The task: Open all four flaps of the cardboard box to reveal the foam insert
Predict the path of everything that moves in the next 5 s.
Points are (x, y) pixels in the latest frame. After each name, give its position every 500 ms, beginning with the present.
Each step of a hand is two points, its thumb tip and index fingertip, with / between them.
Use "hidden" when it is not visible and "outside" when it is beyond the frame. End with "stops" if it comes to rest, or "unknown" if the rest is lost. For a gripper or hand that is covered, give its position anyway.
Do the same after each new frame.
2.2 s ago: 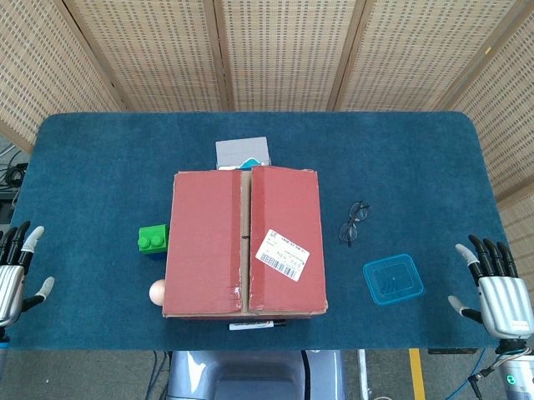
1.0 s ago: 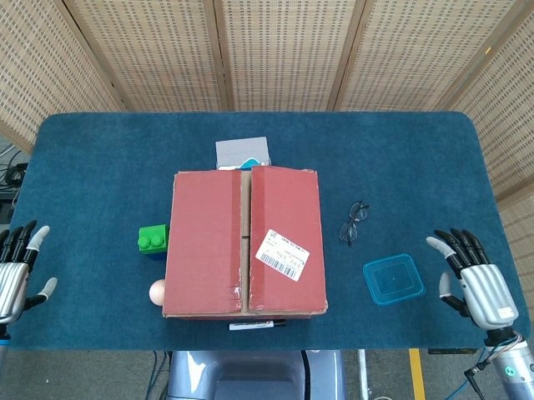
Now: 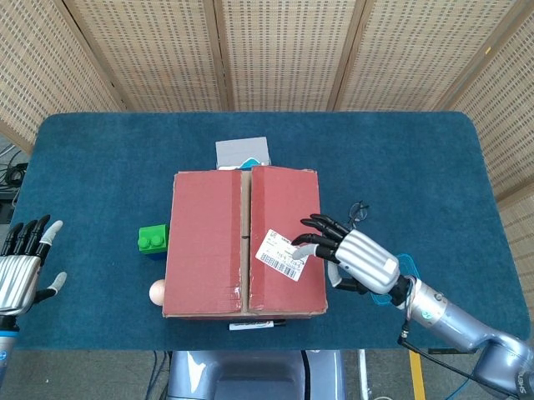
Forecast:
red cardboard box: (245, 243) (245, 243) (245, 243) (245, 243) (246, 243) (247, 242) (246, 242) (247, 242) (263, 241) (275, 244) (262, 245)
left robot hand: (64, 273)/(61, 222) (65, 276)/(61, 224) (65, 277)/(62, 226) (66, 278)/(63, 227) (67, 279)/(63, 228) (68, 277)/(63, 226) (67, 274)/(63, 222) (67, 272)/(63, 220) (68, 271)/(64, 220) (72, 271)/(70, 219) (91, 265)/(94, 210)
right robot hand: (331, 264)/(294, 257) (296, 262)/(264, 257) (277, 257)/(247, 251) (271, 255)/(243, 250) (274, 253)/(249, 249) (277, 243)/(259, 244) (298, 227)/(280, 229) (323, 212)/(305, 213) (357, 200)/(339, 198) (386, 201)/(365, 191) (395, 219)/(374, 185)

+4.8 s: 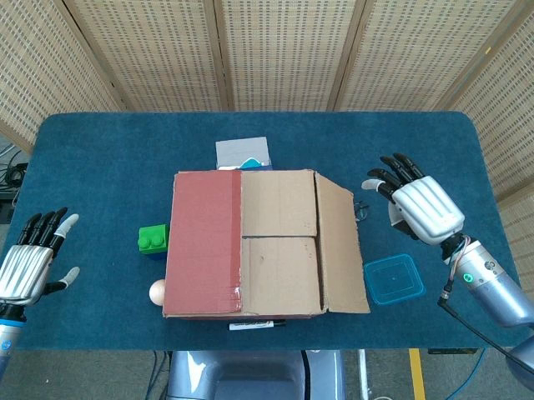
left robot hand: (78, 269)/(77, 216) (111, 258)/(119, 200) (162, 255)/(180, 203) (209, 244)/(233, 226) (243, 244)/(262, 243) (251, 246)/(261, 250) (253, 241)/(255, 244) (243, 234)/(247, 237) (228, 229)/(233, 228) (204, 220)/(210, 217) (174, 208)/(180, 205)
right robot hand: (391, 205)/(363, 186) (400, 241)/(390, 184) (427, 253)/(429, 193) (438, 261)/(446, 201) (442, 265)/(453, 205) (444, 265)/(457, 205) (447, 266)/(461, 206) (447, 264)/(463, 204) (446, 261)/(463, 201) (444, 261)/(460, 200) (443, 259)/(458, 198)

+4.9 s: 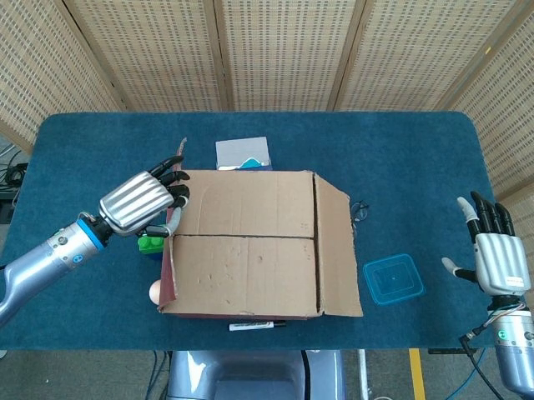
red cardboard box: (259, 244) (231, 241) (232, 244) (233, 246) (233, 246) (233, 246) (233, 246) (233, 246) (233, 246) (233, 239) (234, 228)
left robot hand: (179, 210)/(185, 207) (154, 202)/(159, 198) (148, 213)/(154, 197) (155, 224)/(163, 190) (176, 233)/(192, 181) (188, 238)/(209, 185) (194, 238)/(213, 184) (193, 233)/(211, 175) (186, 212)/(200, 147) (184, 164)/(189, 101) (190, 145)/(196, 86)
right robot hand: (443, 259)/(459, 198) (441, 258)/(456, 197) (443, 259)/(458, 198) (444, 259)/(460, 199) (446, 260)/(462, 199) (450, 261)/(467, 200) (453, 261)/(473, 201) stops

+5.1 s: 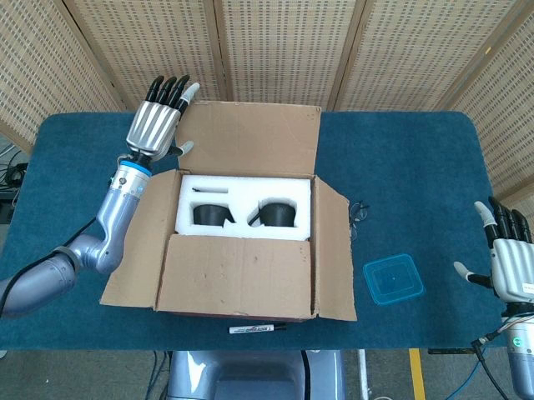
red cardboard box: (234, 225) (234, 240) (234, 239) (234, 238) (234, 238) (234, 238) (234, 238) (234, 238) (234, 238) (234, 238) (233, 244)
left robot hand: (192, 143)/(198, 85) (194, 147)/(199, 92) (197, 171)/(205, 160) (191, 208)/(200, 213) (193, 227)/(200, 233) (192, 226)/(199, 232) (193, 225)/(202, 234) (191, 225)/(204, 241) (185, 236)/(202, 259) (175, 257)/(190, 287) (174, 285)/(185, 316)

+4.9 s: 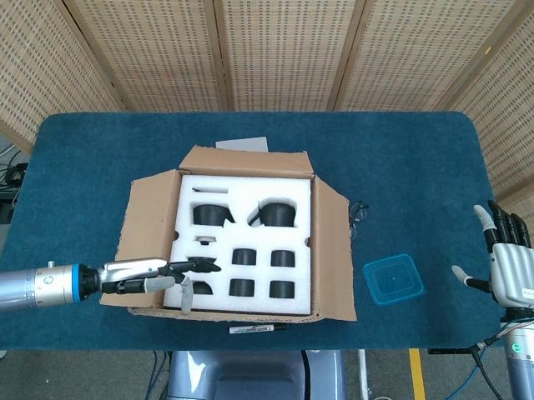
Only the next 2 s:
red cardboard box: (234, 239) (232, 262) stops
left robot hand: (174, 281)/(186, 312) (174, 302)/(182, 333) (174, 273)/(194, 288) (131, 249)/(142, 237) (95, 251)/(97, 222)
right robot hand: (454, 267)/(476, 207) (456, 267)/(479, 207) (454, 267)/(476, 208) (456, 271)/(475, 212) (452, 278)/(469, 219)

